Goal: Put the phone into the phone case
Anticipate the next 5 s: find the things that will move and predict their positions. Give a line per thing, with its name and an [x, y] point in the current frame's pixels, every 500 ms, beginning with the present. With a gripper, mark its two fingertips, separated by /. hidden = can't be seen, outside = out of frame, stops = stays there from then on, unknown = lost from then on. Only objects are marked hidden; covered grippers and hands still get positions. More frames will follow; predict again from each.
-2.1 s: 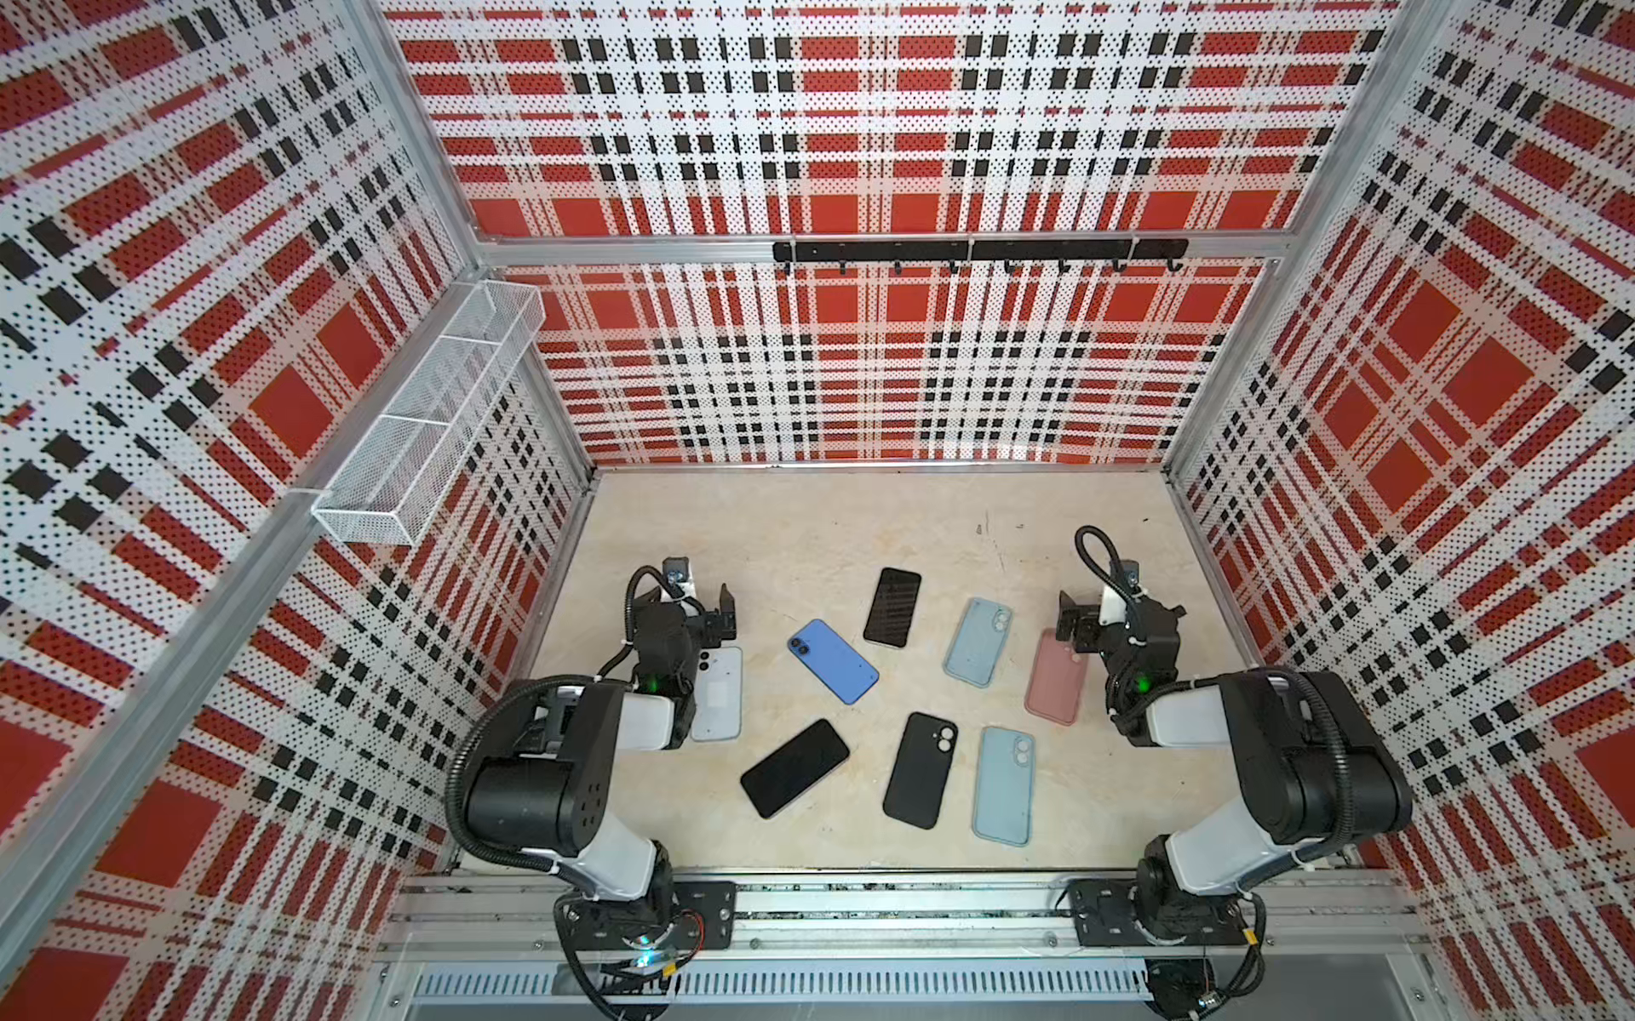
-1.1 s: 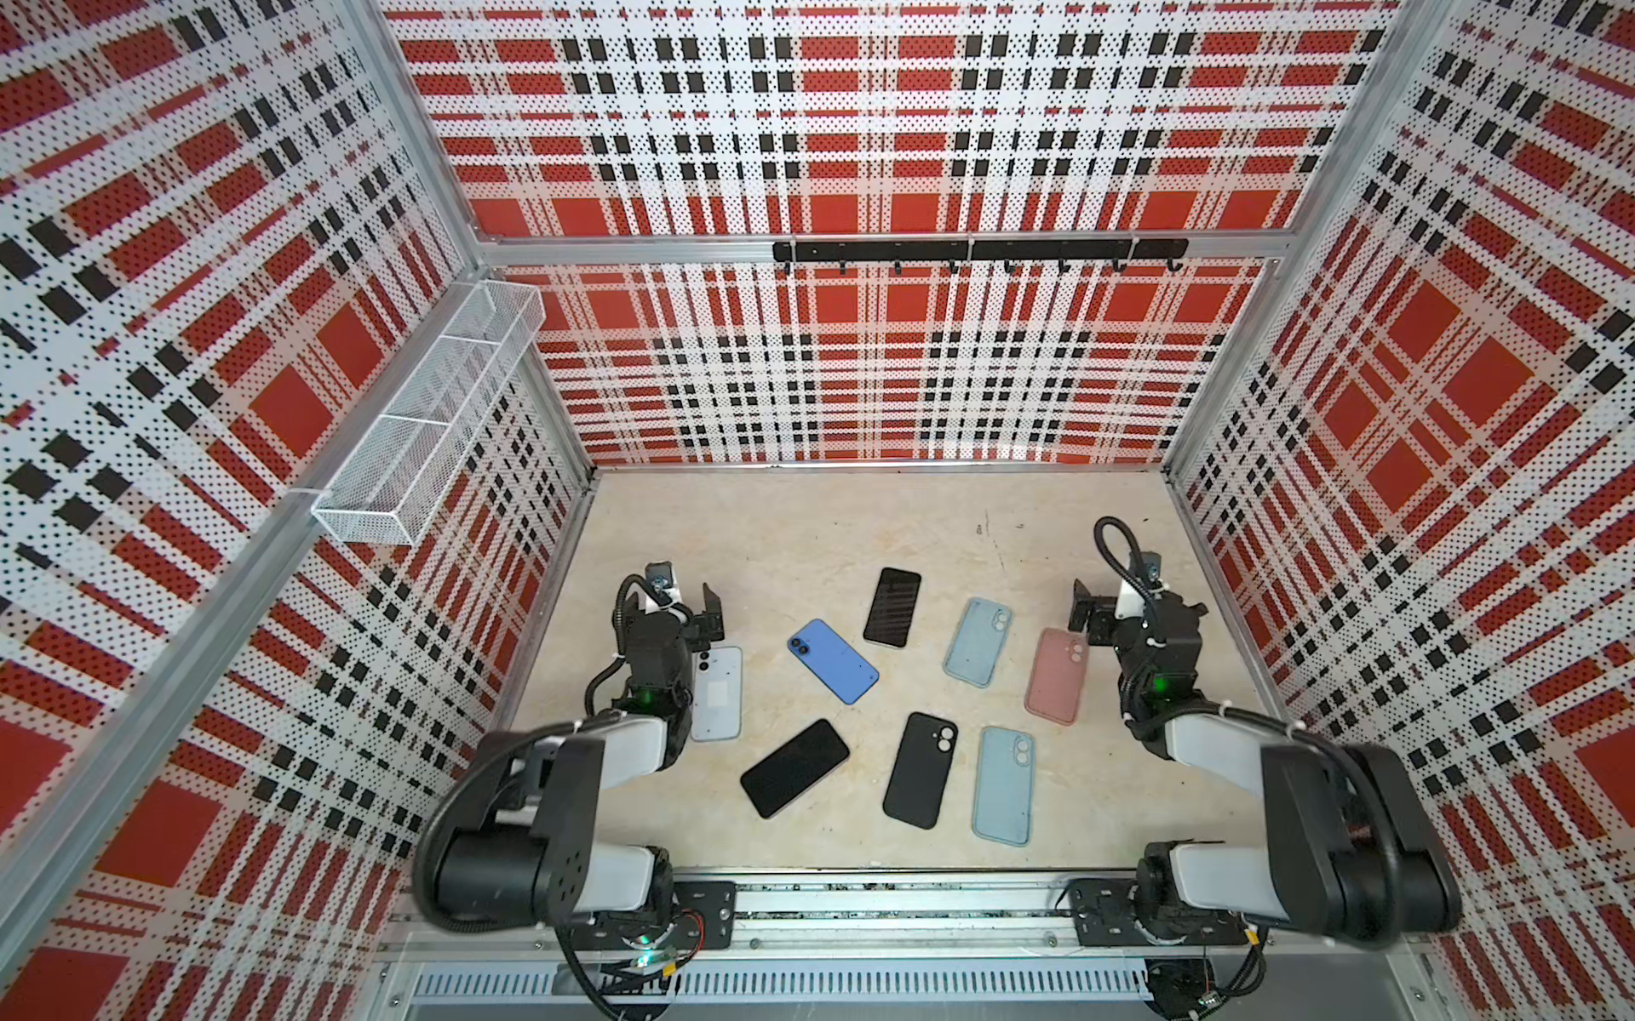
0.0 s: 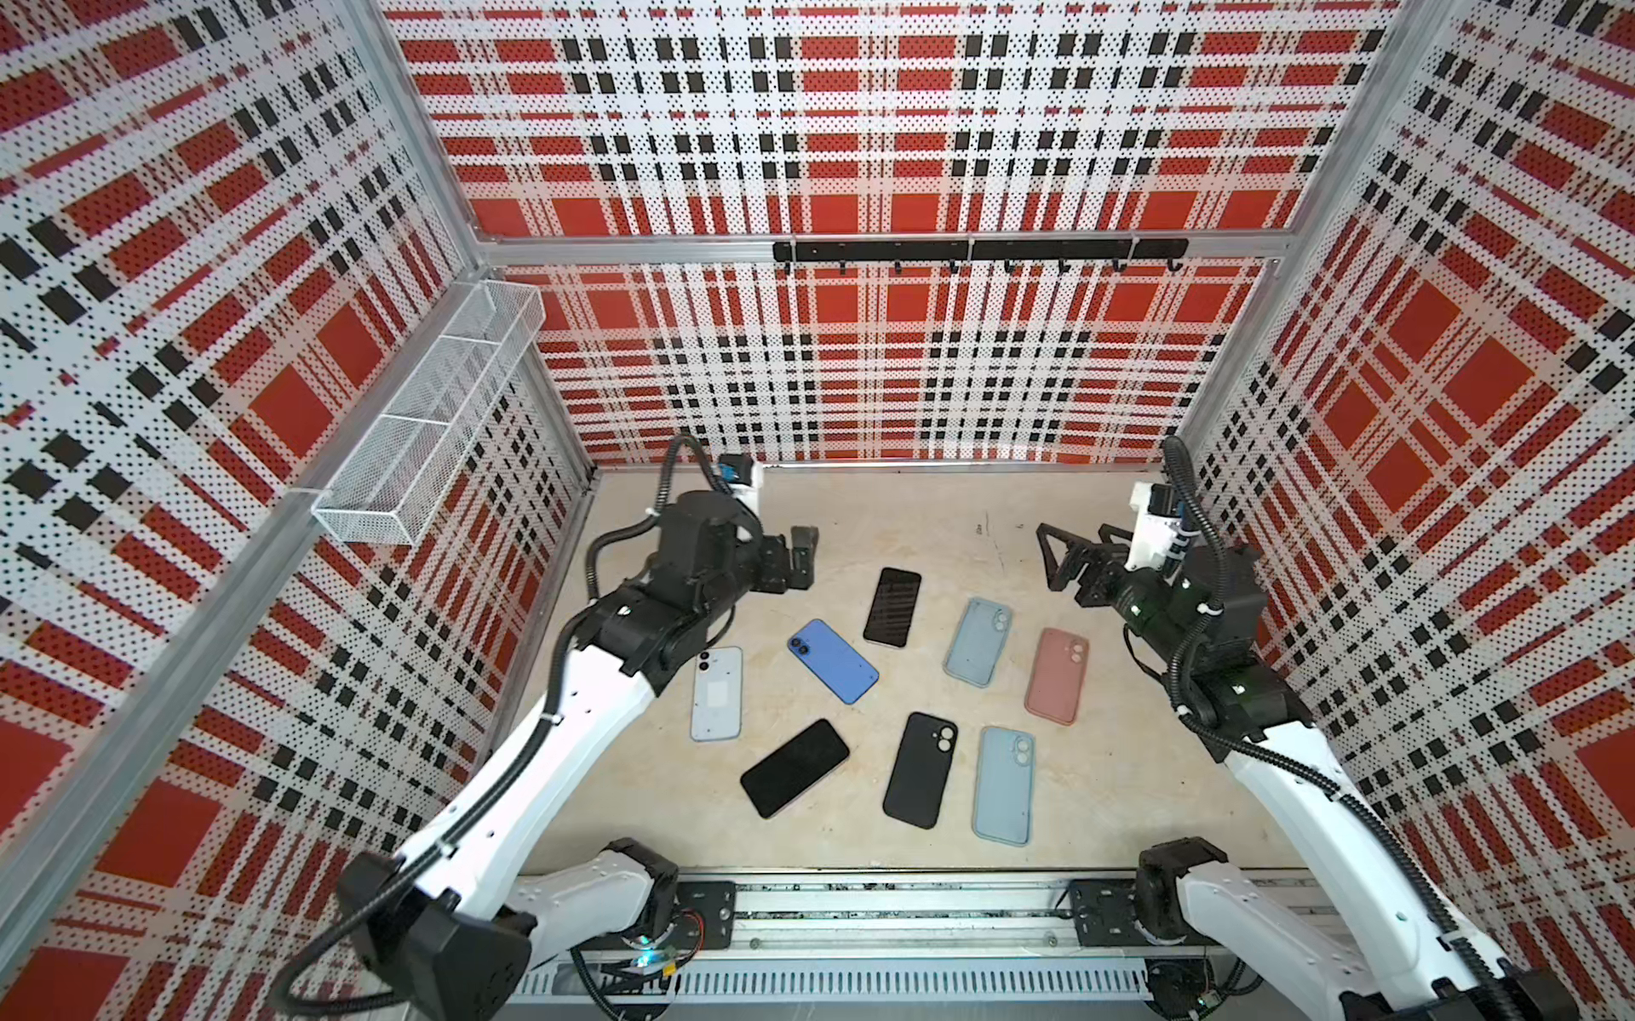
black phone: [892, 605] hidden hidden [892, 605] [892, 605] [892, 605] [896, 605] [906, 597] [921, 590] [941, 582] [948, 569]
robot's left gripper: [742, 527]/[810, 531] [856, 620]/[918, 638] [873, 623]/[931, 635] [862, 613]/[914, 625] [870, 612]/[911, 625] [870, 612]/[909, 623] [872, 609]/[910, 621] [882, 604]/[919, 616] [906, 592]/[944, 607] [922, 582]/[959, 600] [925, 570]/[957, 585]
robot's right gripper: [1046, 526]/[1102, 528] [1056, 584]/[1121, 598] [1036, 605]/[1096, 619] [1032, 609]/[1091, 622] [1030, 608]/[1089, 621] [1031, 603]/[1090, 616] [1002, 556]/[1052, 570] [951, 567]/[984, 596] [931, 556]/[958, 584] [936, 554]/[946, 564] [948, 546]/[950, 548]

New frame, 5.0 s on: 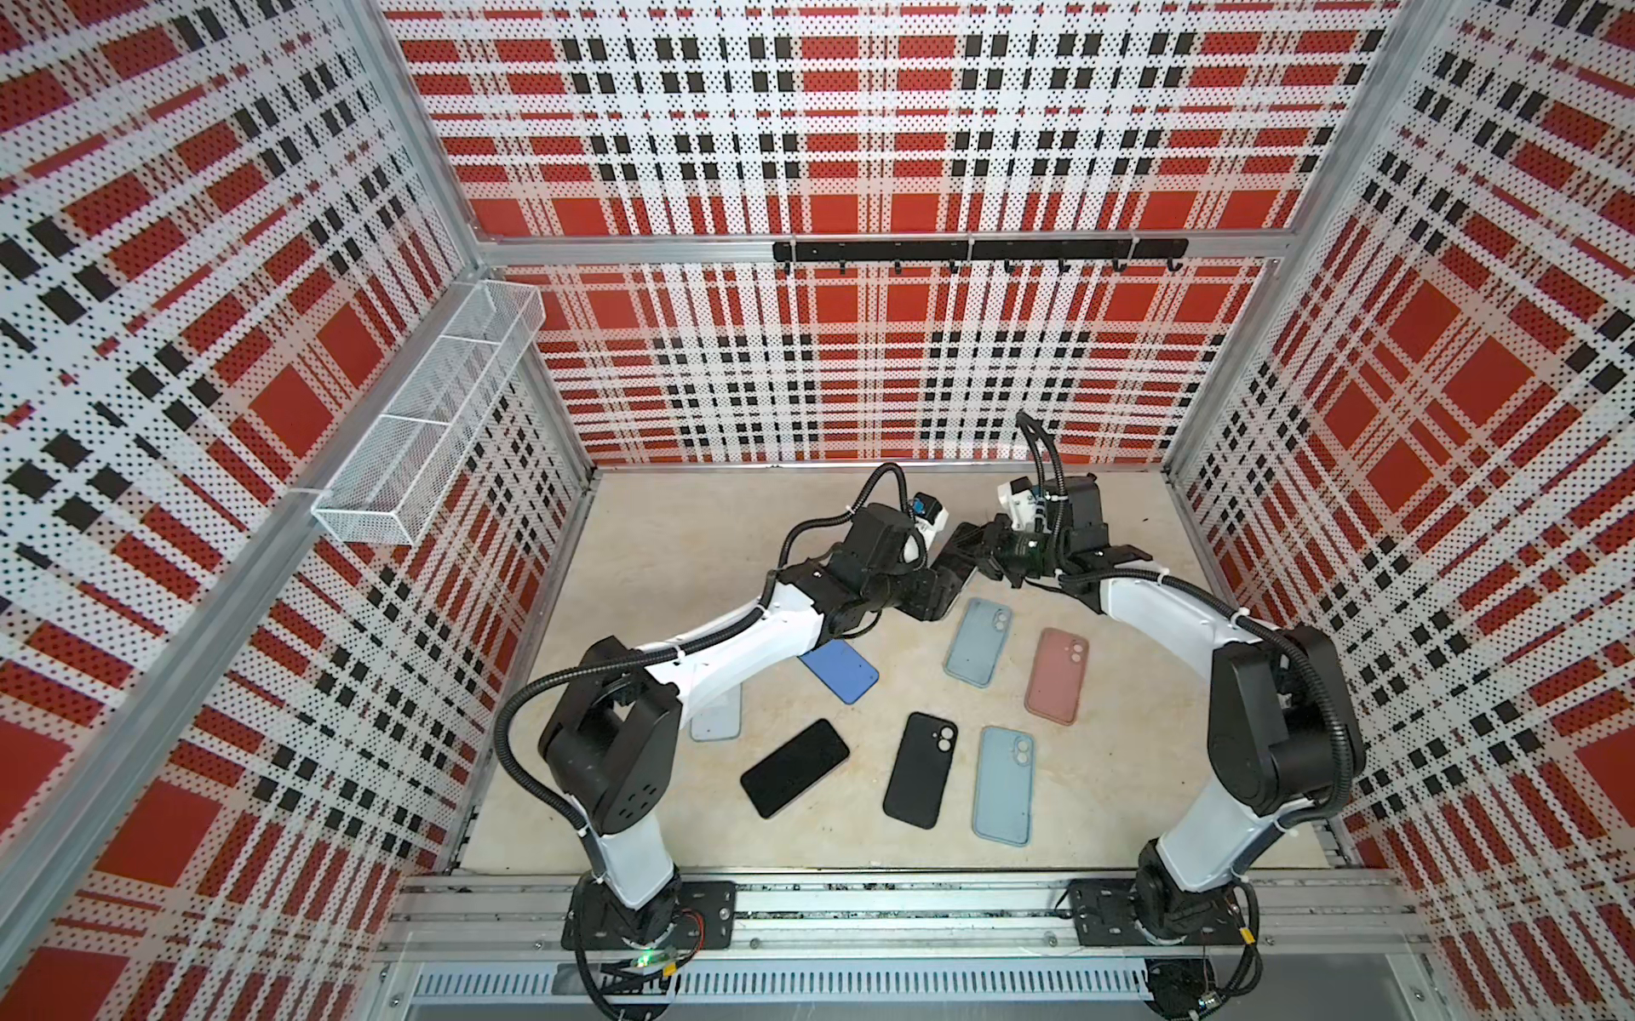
black phone: [948, 569] [978, 521] [967, 518] [957, 513] [948, 514] [941, 539] [941, 556] [944, 560] [947, 559] [967, 555] [998, 549]
robot's left gripper: [925, 570]/[957, 585] [892, 560]/[937, 563] [935, 560]/[949, 550] [949, 550]/[951, 548] [924, 545]/[925, 544] [911, 566]/[912, 566] [911, 586]/[912, 586] [916, 586]/[916, 585] [917, 584]/[918, 584] [907, 569]/[912, 568] [875, 600]/[924, 612]
robot's right gripper: [948, 546]/[950, 548] [982, 494]/[983, 496] [971, 484]/[972, 485] [971, 483]/[971, 484] [1000, 479]/[999, 484] [1000, 512]/[1010, 508] [978, 546]/[982, 546] [960, 555]/[958, 554] [960, 554]/[959, 554] [970, 541]/[969, 541] [1026, 521]/[1028, 522]

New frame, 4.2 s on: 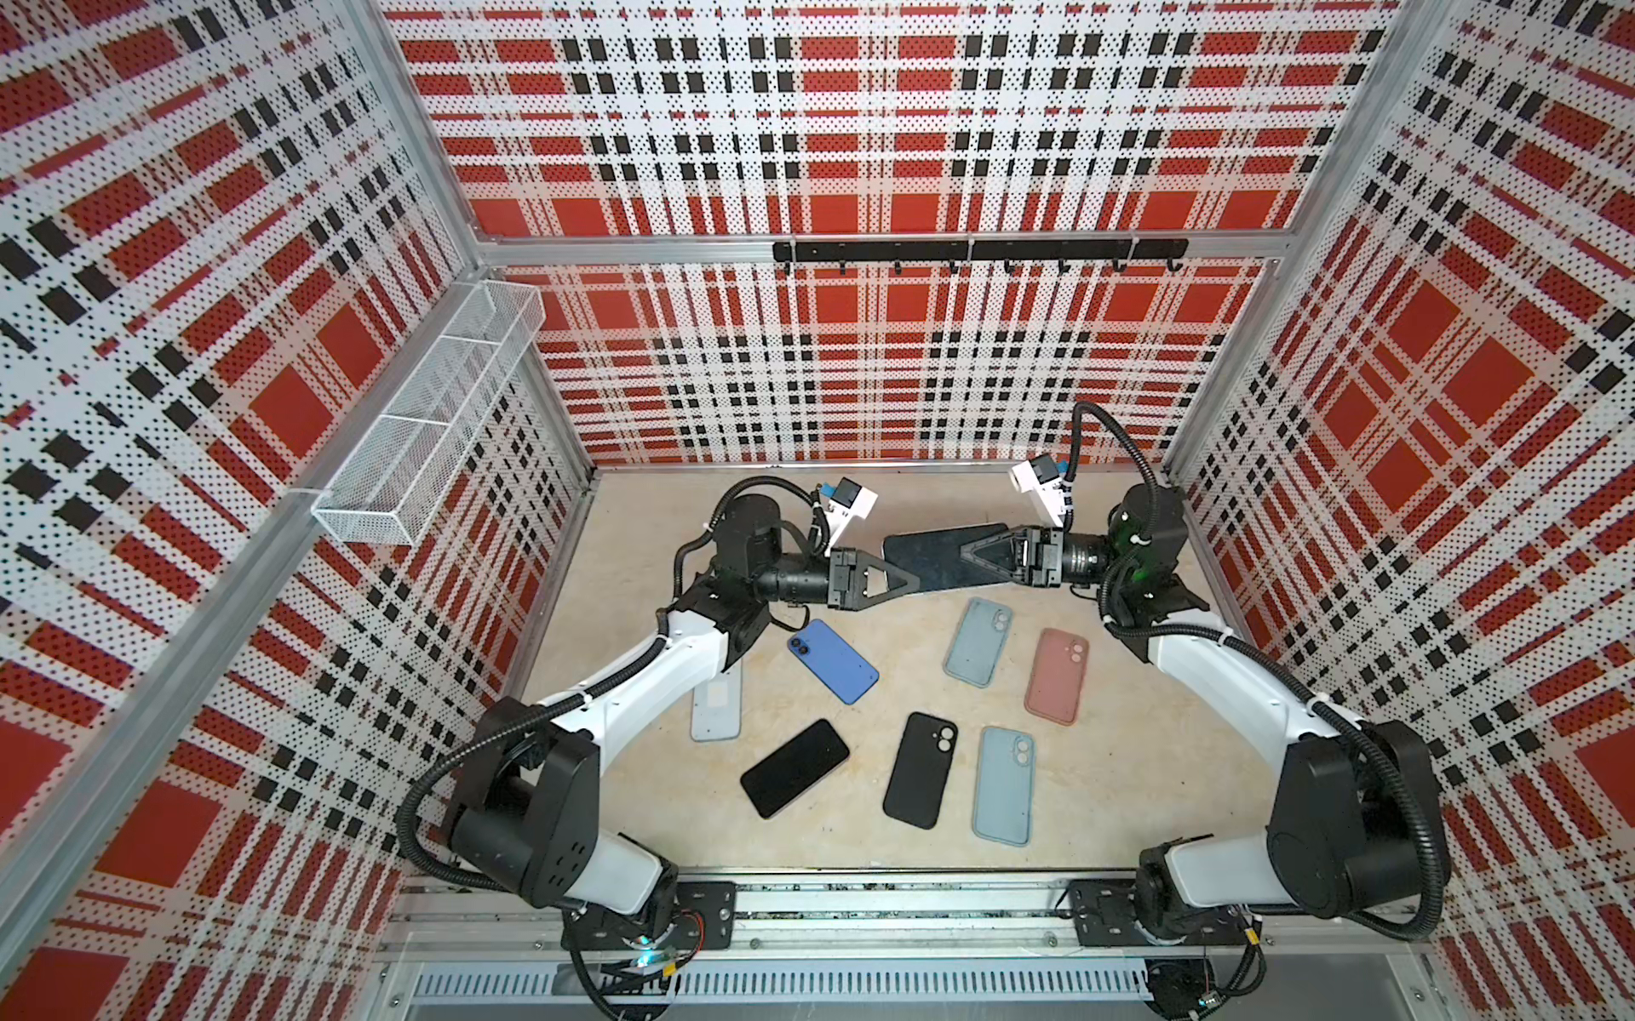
black phone: [948, 559] [979, 553] [1011, 547] [1042, 541] [1053, 542] [1065, 543] [1064, 551] [1055, 564] [1044, 559] [970, 550] [910, 571]
black phone case: [920, 768] [920, 768] [920, 768] [920, 768] [902, 691] [883, 613] [878, 590] [889, 609] stops
robot's left gripper: [917, 583]/[918, 583] [891, 561]/[905, 561] [874, 692]/[927, 710] [876, 766]/[905, 782] [896, 760]/[897, 760] [889, 613]/[889, 613] [863, 591]/[863, 591] [890, 584]/[890, 584] [882, 580]/[882, 588] [819, 463]/[854, 511] [742, 490]/[792, 488]
robot's right gripper: [960, 554]/[959, 553] [993, 523]/[993, 524] [1040, 532]/[1043, 533] [1047, 537]/[1051, 539] [1051, 540]/[1054, 541] [1069, 537]/[1073, 539] [1073, 544]/[1076, 545] [1060, 559]/[1063, 561] [1051, 562]/[1054, 564] [979, 529]/[983, 530] [897, 571]/[900, 572]

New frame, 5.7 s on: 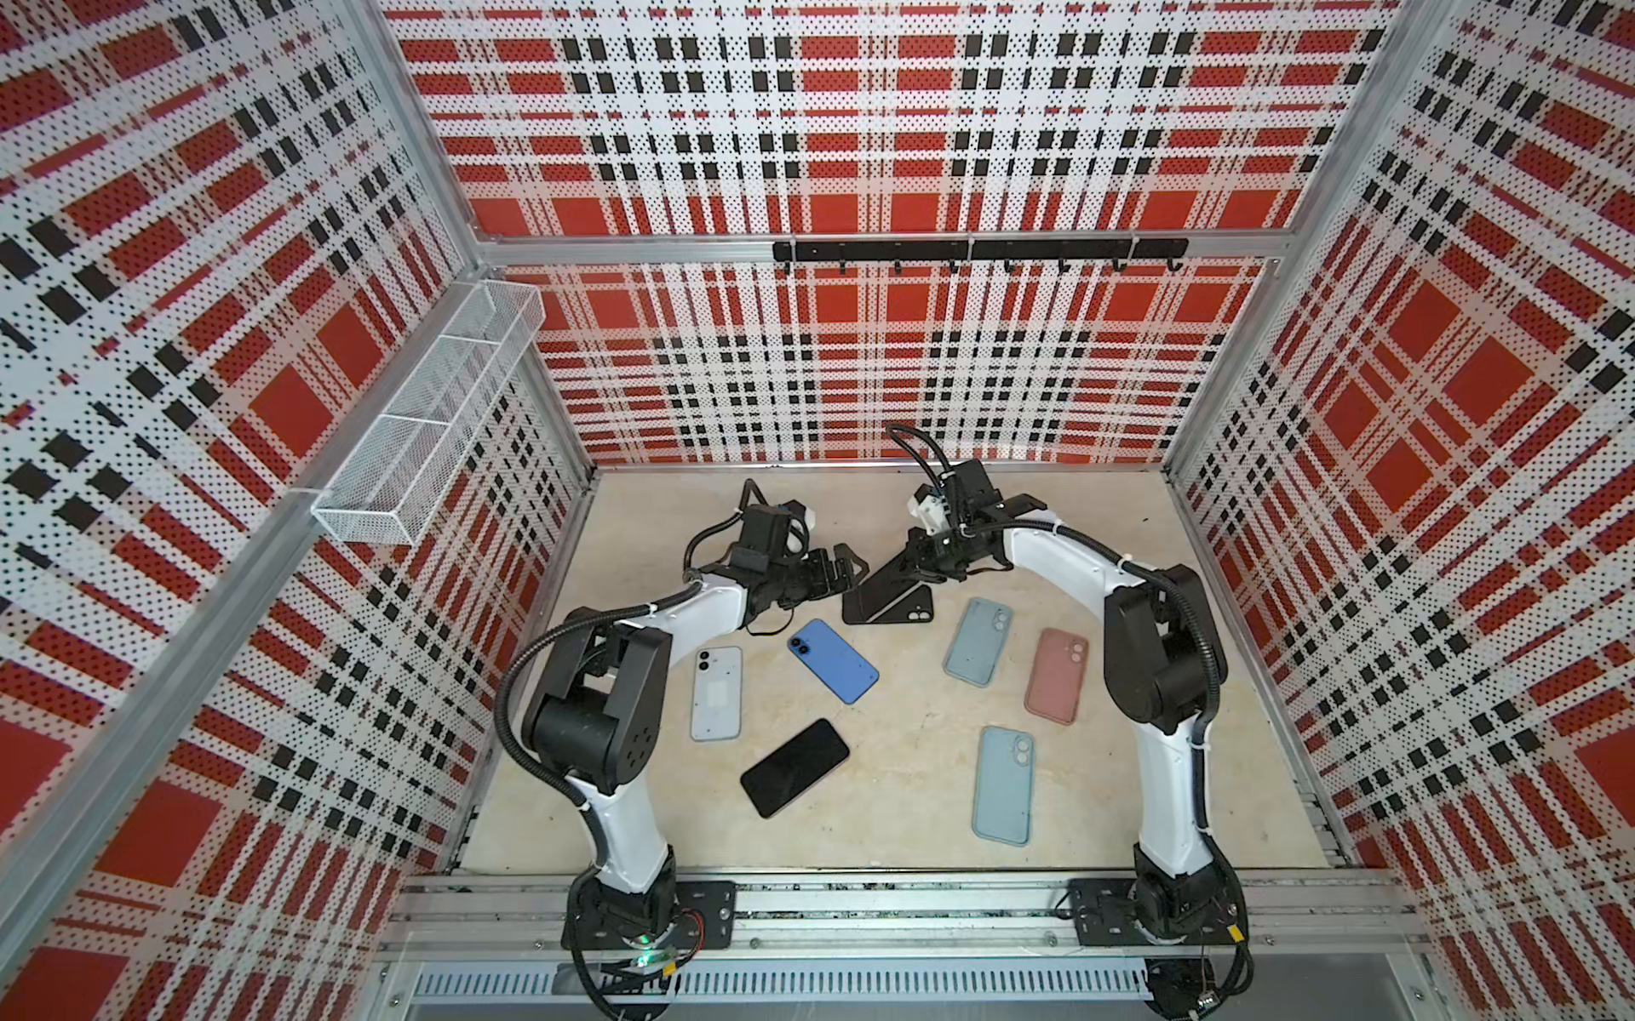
robot's left gripper: [821, 583]/[864, 568] [828, 601]/[870, 582] [840, 603]/[881, 584] [842, 601]/[882, 581] [842, 600]/[882, 580] [842, 600]/[882, 580] [842, 599]/[882, 579] [844, 600]/[883, 580] [847, 601]/[886, 582] [865, 607]/[892, 593] [871, 612]/[892, 601]
robot's right gripper: [892, 574]/[896, 575] [891, 574]/[894, 575] [889, 578]/[893, 579] [886, 581]/[889, 583] [887, 585]/[895, 589] [887, 589]/[908, 596] [898, 584]/[935, 589] [905, 586]/[948, 589] [917, 577]/[964, 573] [929, 590]/[968, 588] [932, 596]/[954, 596]

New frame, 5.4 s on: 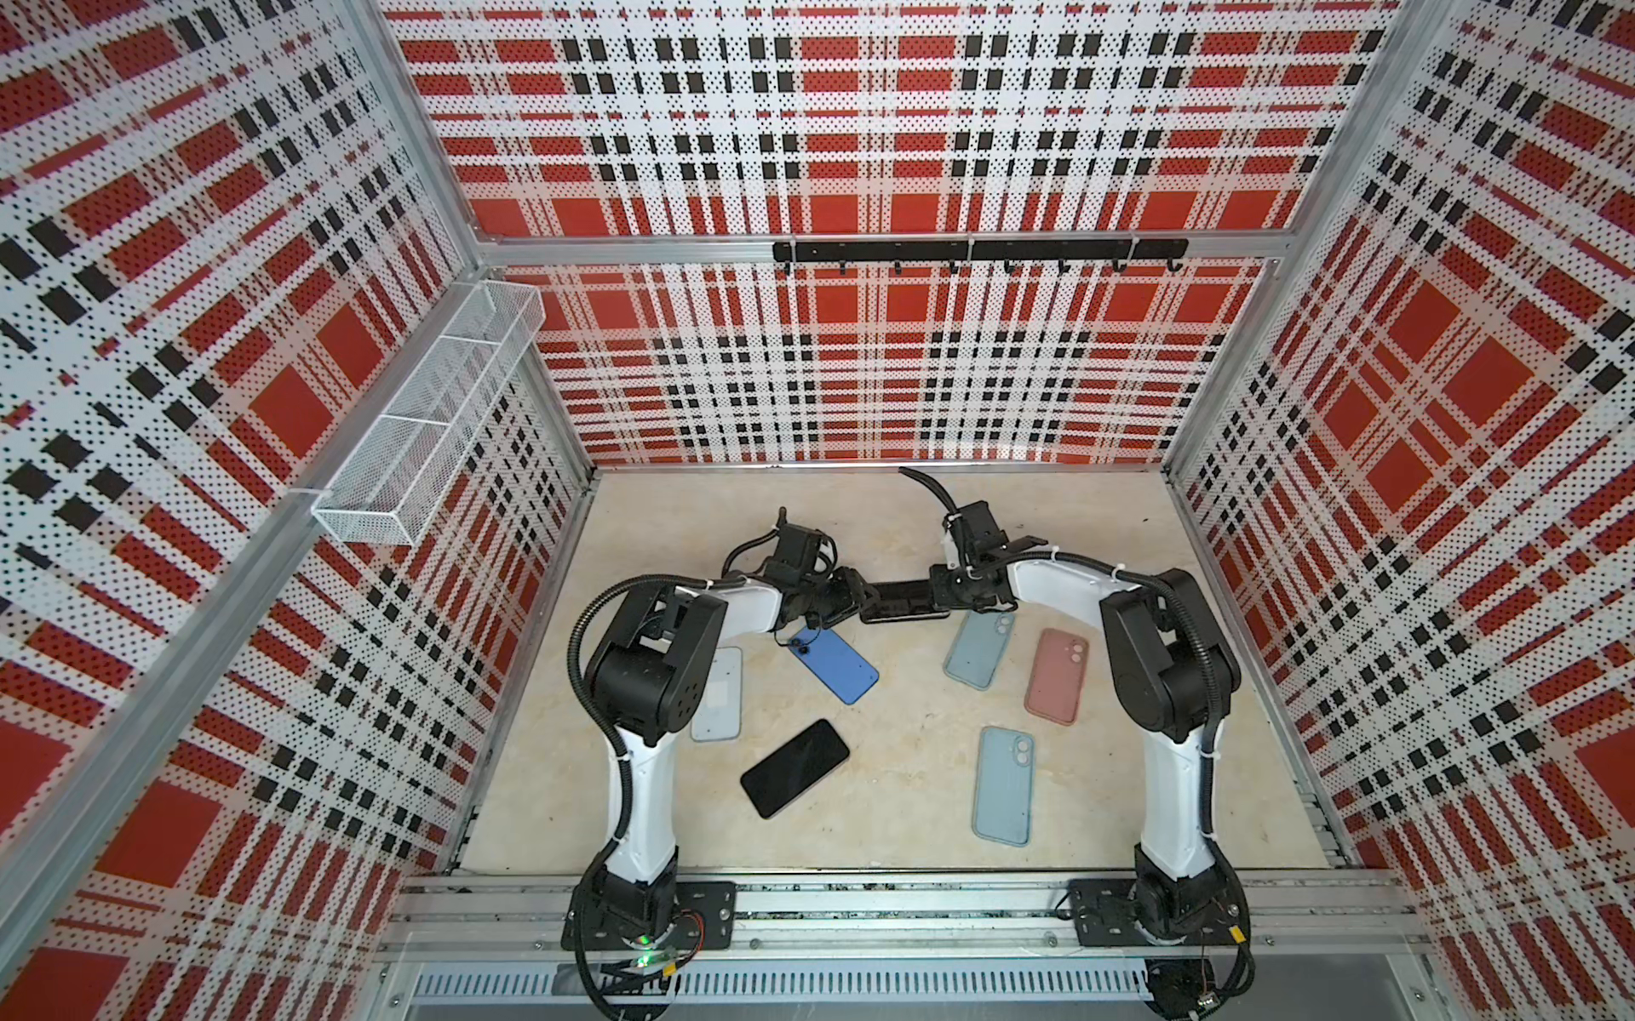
black phone: [902, 600] [897, 600] [895, 600] [890, 595] [884, 589] [881, 583] [883, 583] [881, 582] [881, 581] [900, 555] [907, 535]
black phone case: [902, 602] [897, 602] [895, 602] [890, 598] [884, 591] [881, 586] [883, 586] [881, 584] [881, 584] [900, 556] [907, 535]
robot's left gripper: [861, 607]/[880, 597] [850, 604]/[868, 595] [852, 604]/[863, 599] [845, 601]/[850, 599] [844, 598]/[848, 596] [841, 597]/[845, 595] [841, 597]/[845, 595] [841, 597]/[845, 595] [838, 596]/[843, 594] [821, 559]/[858, 542] [849, 547]/[881, 538]
robot's right gripper: [928, 597]/[945, 596] [920, 603]/[950, 606] [915, 599]/[940, 607] [913, 599]/[931, 610] [910, 577]/[922, 587] [911, 574]/[916, 579] [915, 578]/[918, 580] [908, 579]/[914, 582] [903, 580]/[907, 582] [931, 558]/[934, 560] [940, 535]/[941, 536]

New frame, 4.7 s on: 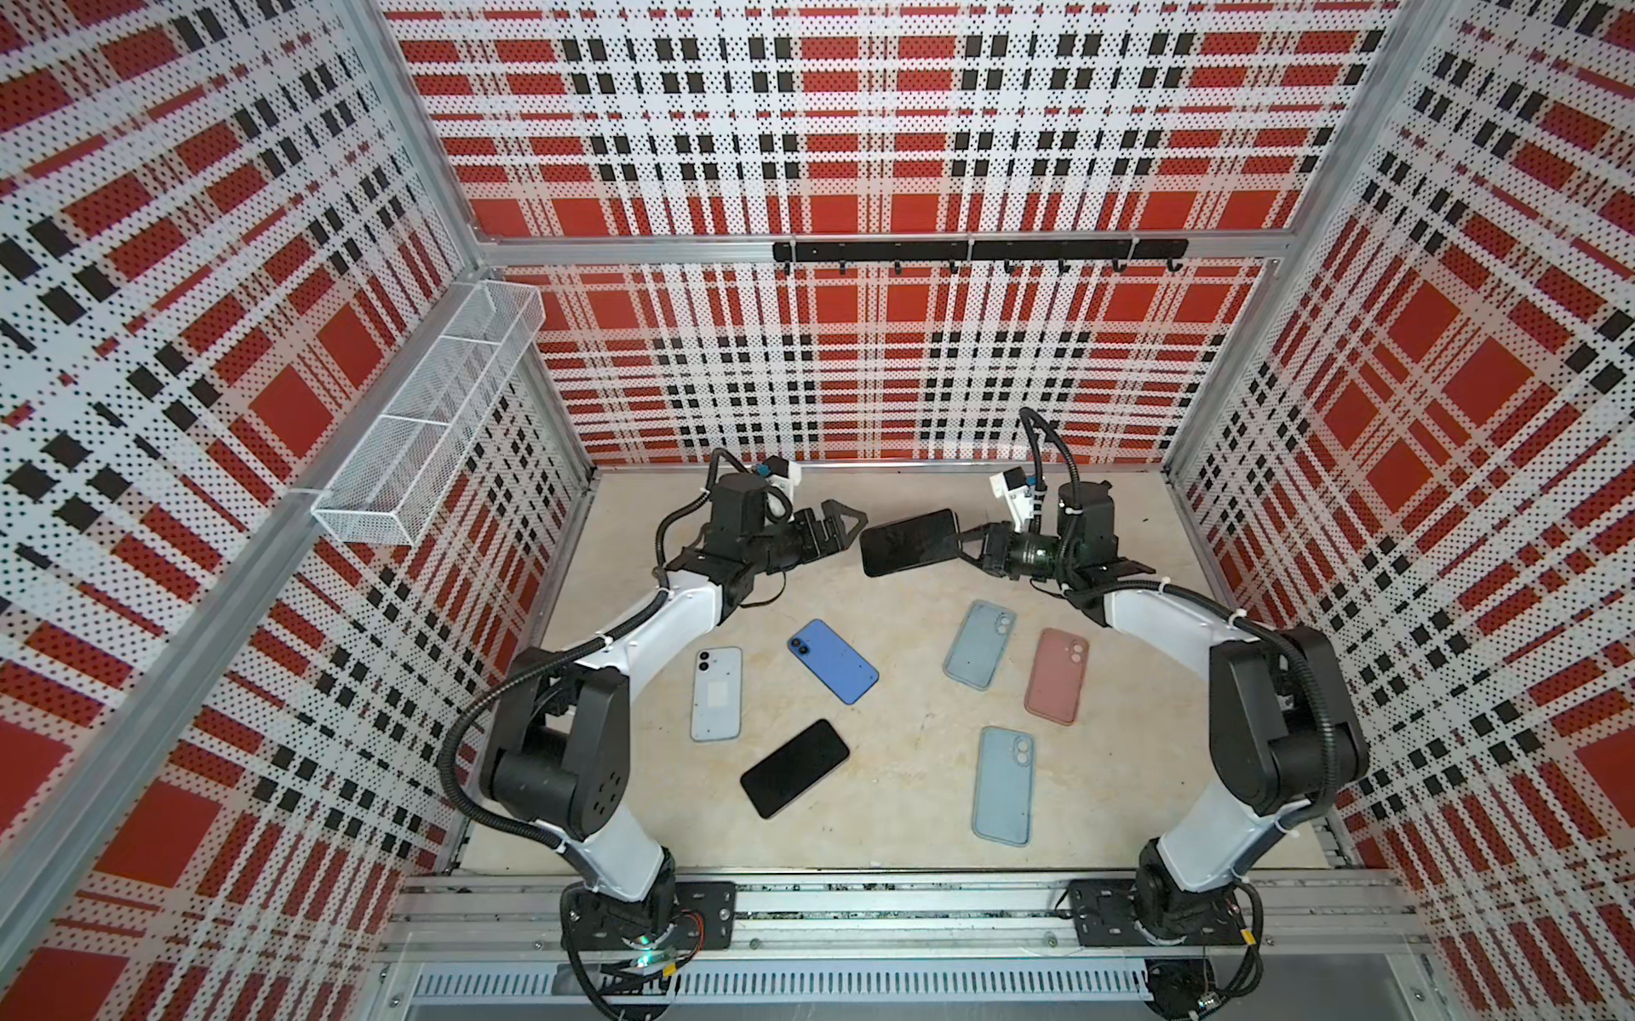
black phone: [910, 541] [905, 533] [903, 529] [911, 533] [917, 531] [917, 521] [933, 475] [948, 474] [948, 483] [945, 514] [940, 531]
black phone case: [910, 541] [905, 533] [903, 529] [911, 533] [917, 531] [917, 521] [933, 475] [948, 474] [948, 483] [945, 514] [940, 531]
robot's left gripper: [824, 536]/[865, 521] [867, 543]/[891, 538] [882, 535]/[887, 535] [892, 543]/[894, 543] [895, 540]/[897, 540] [893, 534]/[895, 534] [914, 489]/[915, 487] [929, 489]/[930, 488] [898, 504]/[911, 499] [883, 533]/[908, 547] [914, 565]/[921, 570]
robot's right gripper: [941, 545]/[943, 546] [940, 536]/[941, 537] [944, 526]/[944, 528] [943, 505]/[941, 508] [945, 499]/[945, 500] [966, 484]/[966, 487] [944, 496]/[948, 502] [951, 472]/[951, 474] [962, 475]/[962, 476] [947, 519]/[947, 519] [937, 530]/[936, 530]

